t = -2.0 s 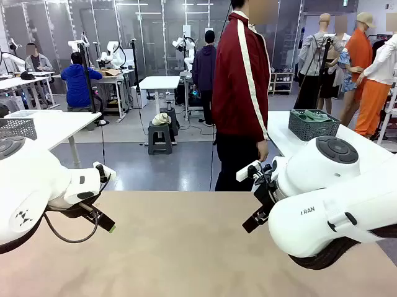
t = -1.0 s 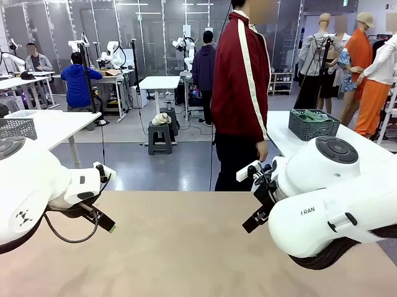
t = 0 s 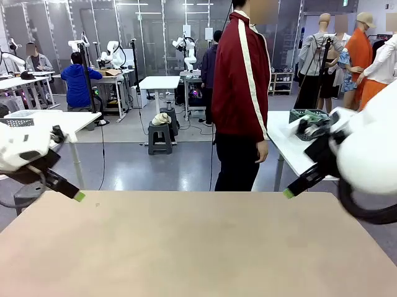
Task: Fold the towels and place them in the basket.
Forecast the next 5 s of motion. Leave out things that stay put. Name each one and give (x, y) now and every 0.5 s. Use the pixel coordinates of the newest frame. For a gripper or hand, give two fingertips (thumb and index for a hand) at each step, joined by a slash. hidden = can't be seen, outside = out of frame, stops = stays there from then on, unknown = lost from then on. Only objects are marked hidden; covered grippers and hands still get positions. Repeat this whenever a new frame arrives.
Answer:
dark gray perforated basket: (314, 125) (314, 125) (314, 125) (314, 125) (314, 125) (314, 125) (314, 125) (310, 125) (296, 124) (300, 103) (306, 87)
green towel: (311, 119) (311, 119) (311, 119) (311, 119) (311, 119) (311, 119) (311, 119) (308, 119) hidden (299, 96) (298, 88)
hand on the left: (262, 158)/(256, 163) (262, 158)/(255, 162) (262, 157)/(255, 161) (261, 153)/(254, 157) (260, 150)/(253, 153) (265, 148)/(257, 150) (310, 132)/(309, 139) (318, 123)/(320, 129) (309, 119)/(311, 126) (308, 98)/(309, 104) (310, 83)/(314, 87)
robot's left gripper: (81, 198)/(62, 185) (48, 182)/(30, 169) (45, 181)/(27, 168) (33, 168)/(16, 156) outside outside outside stops
robot's right gripper: (310, 180)/(289, 194) (357, 162)/(333, 178) (360, 161)/(337, 178) (375, 147)/(352, 164) outside outside outside outside stops

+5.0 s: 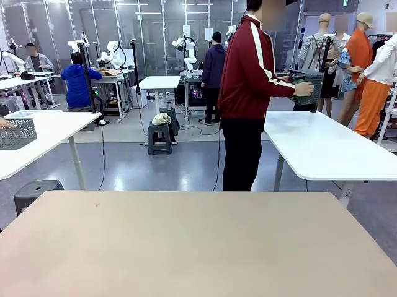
light blue towel: hidden hidden (289, 104) (285, 113) (283, 115) (286, 115) (288, 116) (288, 116) (286, 116) (286, 115) (286, 110)
dark gray perforated basket: (306, 87) (306, 85) (308, 82) (308, 84) (307, 109) (333, 125) (358, 142) (368, 148) stops
green towel: (298, 88) (295, 94) (295, 104) (289, 114) stops
hand on the left: (310, 83)/(314, 87) (310, 81)/(314, 85) (311, 78)/(315, 81) (312, 80)/(316, 84) (301, 105)/(303, 112) (264, 131)/(263, 136) (226, 156)/(223, 160) (230, 163)/(223, 166) (252, 161)/(243, 164) (259, 166)/(251, 169) (258, 174)/(251, 177)
hand on the right: (288, 77)/(293, 79) (287, 76)/(291, 78) outside (290, 76)/(295, 78) (300, 90)/(306, 92) (321, 105)/(330, 107) (342, 121)/(353, 122) (331, 123)/(338, 125) (306, 115)/(310, 119) (294, 109)/(298, 110) (288, 96)/(292, 95)

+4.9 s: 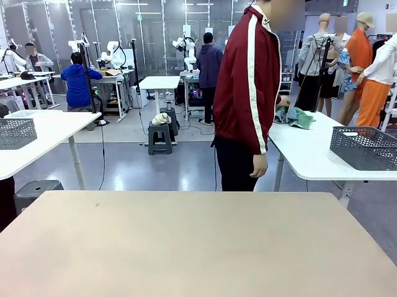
light blue towel: (286, 113) (289, 99) (289, 103) (260, 126) (210, 156) (194, 155) (188, 159) (187, 218) (185, 253) stops
hand on the left: (258, 173)/(251, 176) (264, 168)/(258, 172) (280, 128)/(276, 135) (258, 114)/(257, 121) (198, 123)/(200, 127) (162, 128)/(164, 133) (135, 110)/(136, 117) (137, 165)/(136, 173) (144, 207)/(142, 216) (145, 204)/(143, 213) (143, 185)/(142, 192)
hand on the right: (286, 103)/(290, 102) (292, 75)/(297, 73) (286, 75)/(290, 74) (261, 97)/(263, 102) (232, 129)/(233, 134) (223, 127)/(221, 132) (237, 107)/(233, 112) (240, 164)/(236, 171) (234, 208)/(231, 217) (230, 205)/(229, 213) (237, 169)/(241, 177)

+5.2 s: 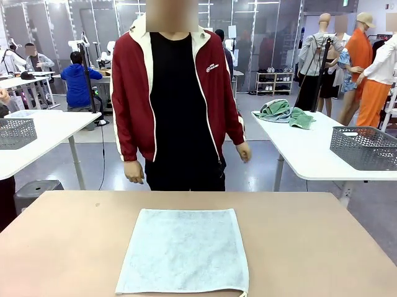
beige towel: (267, 110) (267, 110) (267, 110) (267, 110) hidden hidden hidden hidden hidden (277, 123) (295, 113)
hand on the left: (143, 177)/(141, 184) (167, 182)/(164, 187) (213, 175)/(207, 179) (247, 161)/(239, 164) (257, 158)/(250, 161) outside outside outside outside (287, 115)/(285, 123) (318, 89)/(321, 95)
hand on the right: (239, 155)/(246, 163) (240, 143)/(244, 149) (255, 125)/(260, 130) (265, 110)/(271, 112) outside outside outside outside outside (279, 101)/(283, 100) (298, 85)/(304, 84)
robot's left gripper: outside outside outside/(2, 113) outside/(29, 172) (7, 213)/(36, 180) (9, 213)/(38, 180) (49, 235)/(70, 202) (87, 273)/(102, 239) (102, 287)/(113, 254) (112, 292)/(122, 260) outside/(123, 269)
robot's right gripper: outside outside (336, 124)/(340, 154) (295, 172)/(309, 201) (288, 181)/(301, 209) (289, 179)/(302, 207) (275, 206)/(287, 236) (250, 235)/(257, 265) (241, 253)/(245, 283) (240, 267)/outside (244, 273)/outside

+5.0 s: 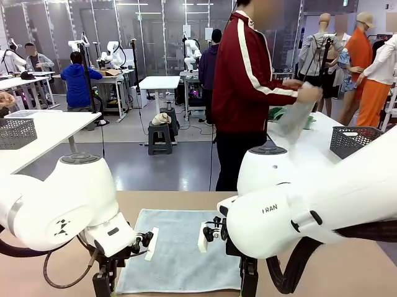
beige towel: (295, 113) (314, 112) (295, 136) (289, 137) (290, 136) (290, 137) (290, 137) (288, 131) (287, 123) (287, 125) (287, 130)
hand on the left: (318, 89)/(321, 95) (312, 91)/(314, 97) (287, 127)/(284, 135) (295, 127)/(293, 135) (311, 135)/(309, 143) (316, 140)/(315, 147) (316, 144)/(316, 150) (306, 140)/(306, 146) (294, 135)/(292, 141) (286, 136)/(283, 142) (283, 137)/(280, 144)
hand on the right: (298, 85)/(304, 84) (297, 79)/(302, 77) outside outside outside outside outside (279, 108)/(285, 109) (283, 106)/(289, 107) (289, 113)/(295, 115) (290, 125)/(295, 126)
robot's left gripper: outside/(123, 269) outside/(125, 271) outside/(125, 271) outside/(128, 268) outside/(128, 271) outside/(126, 276) outside/(126, 279) outside/(126, 280) (122, 293)/(124, 286) (123, 290)/(124, 288) (123, 289)/(124, 287)
robot's right gripper: (244, 273)/outside (247, 278)/outside (246, 277)/outside (243, 275)/outside (242, 278)/outside (242, 280)/outside (242, 281)/outside (242, 280)/outside (241, 286)/(242, 296) (241, 291)/(241, 292) (241, 290)/(241, 293)

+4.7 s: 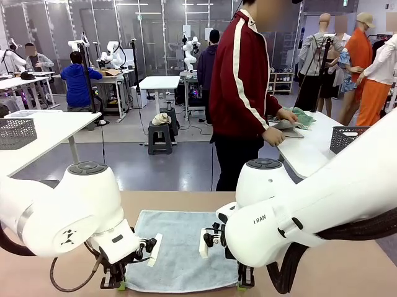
light blue towel: (184, 251) (184, 251) (184, 244) (184, 237) (184, 234) (184, 233) (185, 231) (186, 228) (186, 227) stops
beige towel: (287, 129) (288, 130) (288, 131) hidden hidden hidden hidden hidden hidden (318, 160) (319, 160)
hand on the left: (283, 137)/(280, 144) (283, 137)/(280, 144) (289, 133)/(286, 140) (296, 131)/(296, 137) (298, 130)/(299, 135) (297, 128)/(298, 133) outside outside outside (336, 161)/(341, 168) (305, 163)/(307, 169)
hand on the right: (291, 119)/(297, 120) (289, 128)/(294, 130) outside outside outside outside outside outside outside outside outside
robot's left gripper: (123, 289)/(124, 287) (123, 290)/(124, 287) (123, 268)/(124, 266) (122, 241)/(122, 238) (122, 239)/(123, 237) (120, 237)/(120, 235) (125, 226)/(125, 225) (131, 211)/(131, 209) (134, 205)/(135, 204) (138, 208)/(139, 207) (140, 209)/(141, 206)
robot's right gripper: (241, 290)/(241, 293) (241, 289)/(241, 293) (241, 274)/(242, 277) (239, 250)/(240, 253) (239, 247)/(240, 251) (242, 243)/(242, 246) (242, 231)/(243, 234) (240, 218)/(240, 220) (238, 211)/(238, 213) (236, 213)/(237, 215) (235, 213)/(237, 216)

